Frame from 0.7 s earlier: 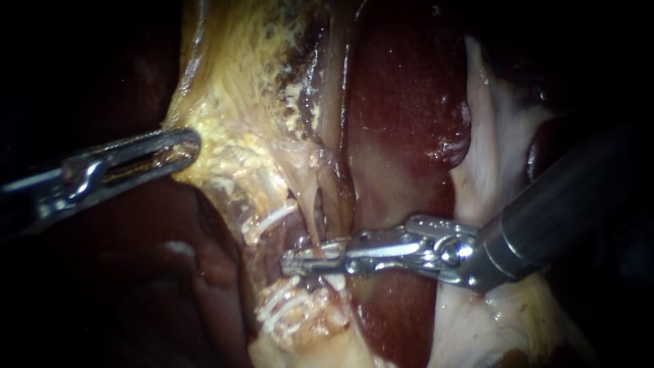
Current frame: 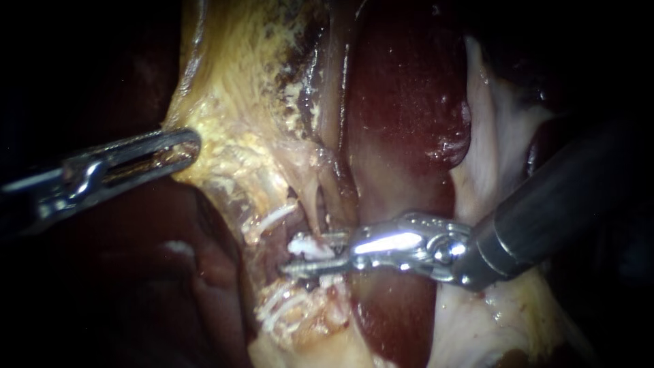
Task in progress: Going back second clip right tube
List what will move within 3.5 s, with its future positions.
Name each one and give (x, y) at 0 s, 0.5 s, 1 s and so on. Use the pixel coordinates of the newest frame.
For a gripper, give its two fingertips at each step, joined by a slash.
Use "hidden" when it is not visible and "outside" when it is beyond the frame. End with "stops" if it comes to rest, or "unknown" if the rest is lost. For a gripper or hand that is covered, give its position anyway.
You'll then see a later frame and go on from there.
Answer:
white surgical clip: (311, 248) (321, 242) (315, 247) (310, 251) (312, 250) (312, 252) (320, 254) (335, 256)
yellowish gallbladder tissue: (262, 121) (262, 121) (262, 121) (262, 121) (262, 121) (262, 121) (278, 121) (305, 123)
left gripper: (198, 138)/(194, 156) (198, 138)/(194, 156) (199, 138)/(195, 156) (200, 139)/(196, 158) (200, 140)/(196, 158) (200, 140)/(196, 158) (231, 142)/(228, 160) (283, 144)/(281, 162)
right gripper: (292, 240)/(280, 270) (305, 227)/(298, 268) (299, 229)/(289, 277) (295, 228)/(285, 278) (321, 219)/(317, 273) (365, 182)/(366, 245) (383, 164)/(387, 231) (382, 171)/(385, 238)

